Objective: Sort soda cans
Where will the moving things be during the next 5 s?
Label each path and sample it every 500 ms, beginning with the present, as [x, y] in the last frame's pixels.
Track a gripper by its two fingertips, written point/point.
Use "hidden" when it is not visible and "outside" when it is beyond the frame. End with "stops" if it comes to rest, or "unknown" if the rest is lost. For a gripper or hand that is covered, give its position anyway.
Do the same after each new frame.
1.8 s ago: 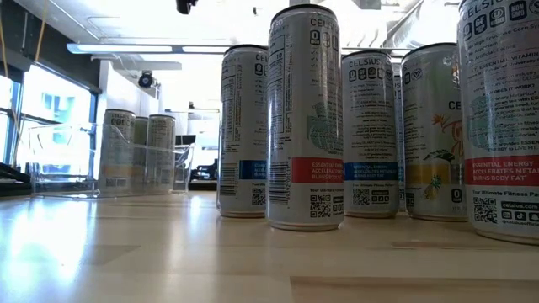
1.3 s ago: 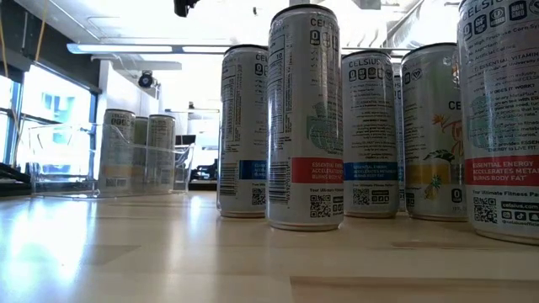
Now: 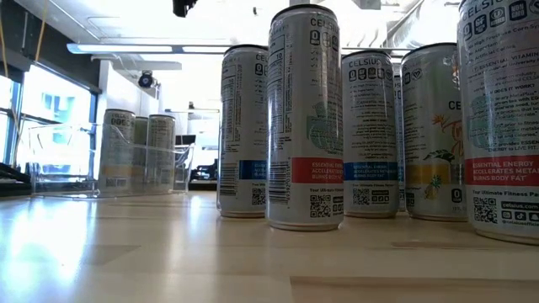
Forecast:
white Celsius can with red band: hidden hidden hidden hidden hidden [355, 7] [373, 49] [392, 108] hidden hidden hidden
robot's left gripper: outside outside outside outside outside outside outside outside outside stops
robot's right gripper: outside outside outside outside outside outside [370, 49]/[390, 54] [393, 91]/[412, 92] [410, 127]/[427, 125] [406, 134]/[425, 134] [408, 142]/[428, 141]

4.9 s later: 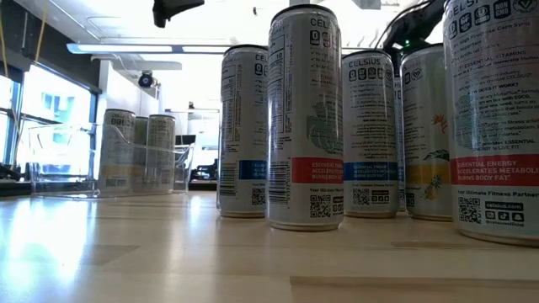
robot's left gripper: [204, 2]/outside [204, 6]/outside [203, 9]/outside [203, 12]/outside [203, 12]/outside [203, 13]/outside [203, 13]/outside [203, 13]/outside [203, 12]/outside [204, 4]/outside outside
robot's right gripper: [409, 142]/[428, 141] [407, 142]/[428, 141] [407, 142]/[429, 141] [404, 143]/[426, 142] [403, 143]/[432, 141] [405, 129]/[433, 125] [388, 100]/[413, 99] [364, 76]/[385, 80] [321, 34]/[334, 58] outside/[308, 8] outside

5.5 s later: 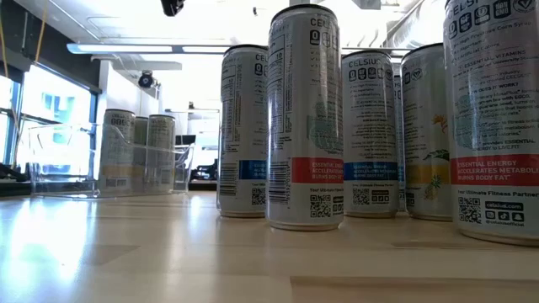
white Celsius can with red band: [500, 109] [500, 109] [500, 109] [500, 109] [500, 109] [490, 104] hidden hidden hidden hidden [324, 26]
robot's right gripper: outside outside outside/[481, 21] [457, 13]/[496, 38] [460, 49]/[503, 64] [460, 47]/[510, 69] [449, 86]/[495, 96] [446, 15]/[483, 46] outside outside [313, 50]/[334, 54]

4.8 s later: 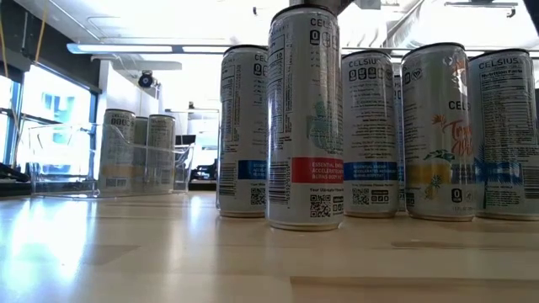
white Celsius can with red band: [323, 4] [334, 43] [357, 49] hidden hidden hidden hidden hidden hidden hidden hidden
robot's right gripper: [304, 26]/[328, 34] [325, 60]/[343, 62] [380, 62]/[398, 65] [418, 95]/[442, 93] [415, 117]/[435, 113] [413, 143]/[434, 140] [410, 147]/[431, 145] [405, 147]/[432, 145] [407, 143]/[435, 141] [423, 125]/[451, 122] [424, 106]/[453, 107]

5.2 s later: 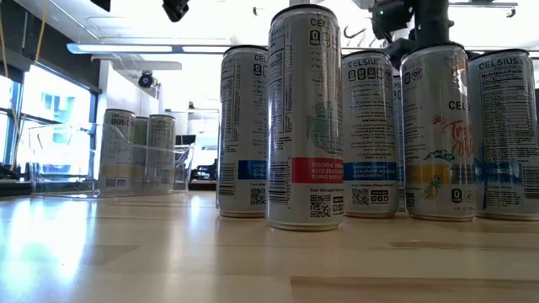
Celsius can with blue palm design: [504, 135] [504, 135] [504, 135] [504, 135] [504, 135] [504, 135] [505, 135] [505, 136] [502, 120] [491, 52] [449, 33]
robot's right gripper: [417, 104]/[445, 106] [397, 85]/[422, 98] [403, 41]/[425, 69] [459, 15]/[495, 44] [474, 55]/[504, 72] [471, 63]/[494, 79] [485, 81]/[506, 93] [499, 108]/[520, 118] [486, 110]/[504, 117] [471, 26]/[487, 39] [409, 7]/[426, 22]

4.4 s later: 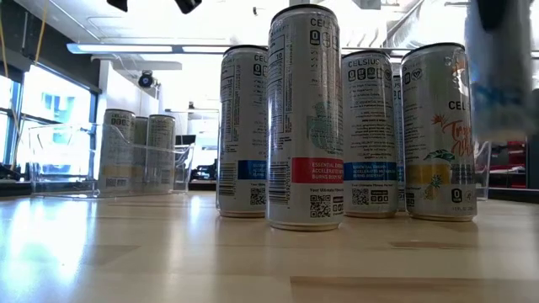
Celsius can with blue palm design: [499, 56] [458, 37] [416, 19] [418, 15] [406, 12] hidden hidden hidden hidden hidden hidden
robot's left gripper: outside outside outside outside outside outside outside [208, 29]/outside [215, 30]/outside stops
robot's right gripper: [488, 40]/[503, 50] [415, 8]/[433, 24] [410, 6]/[427, 22] outside/[432, 16] outside/[430, 7] outside/[344, 12] [301, 90]/[318, 96] [300, 124]/[315, 127] [330, 141]/[341, 140] [328, 140]/[338, 141] [331, 140]/[349, 142]

